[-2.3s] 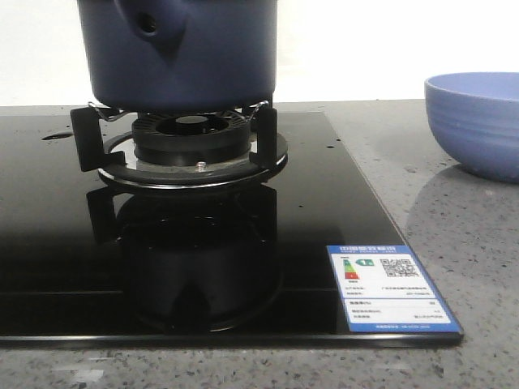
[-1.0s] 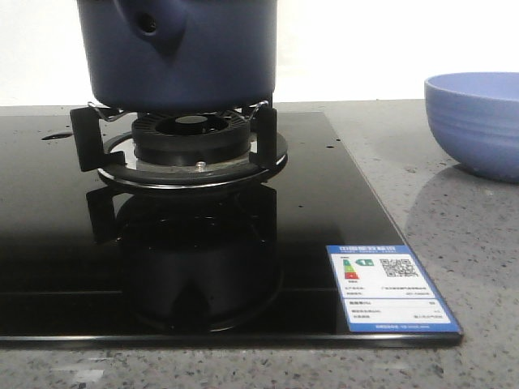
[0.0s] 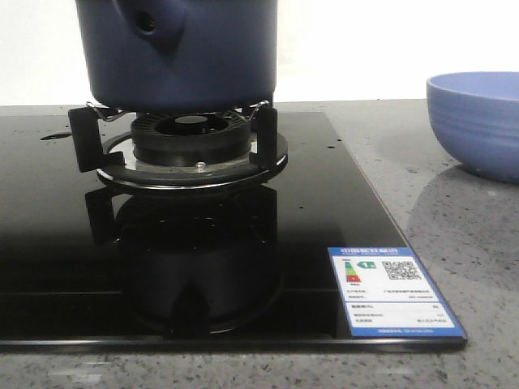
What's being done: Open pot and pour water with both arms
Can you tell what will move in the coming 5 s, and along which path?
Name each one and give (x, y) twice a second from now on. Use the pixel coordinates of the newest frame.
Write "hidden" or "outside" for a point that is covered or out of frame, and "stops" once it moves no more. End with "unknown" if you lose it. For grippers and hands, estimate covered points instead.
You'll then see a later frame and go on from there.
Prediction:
light blue ribbed bowl: (501, 125) (501, 125) (501, 125) (501, 125) (501, 125) (501, 125) (501, 125) (501, 125) (501, 125) (501, 125) (481, 66)

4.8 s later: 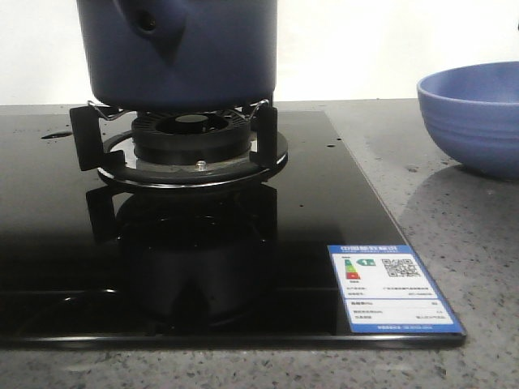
light blue ribbed bowl: (496, 118) hidden hidden hidden hidden hidden hidden hidden hidden hidden (491, 51)

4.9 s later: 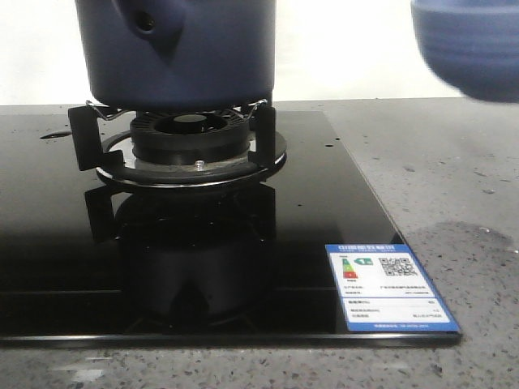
light blue ribbed bowl: (491, 42) (489, 86) (487, 104) (488, 114) (487, 124) stops

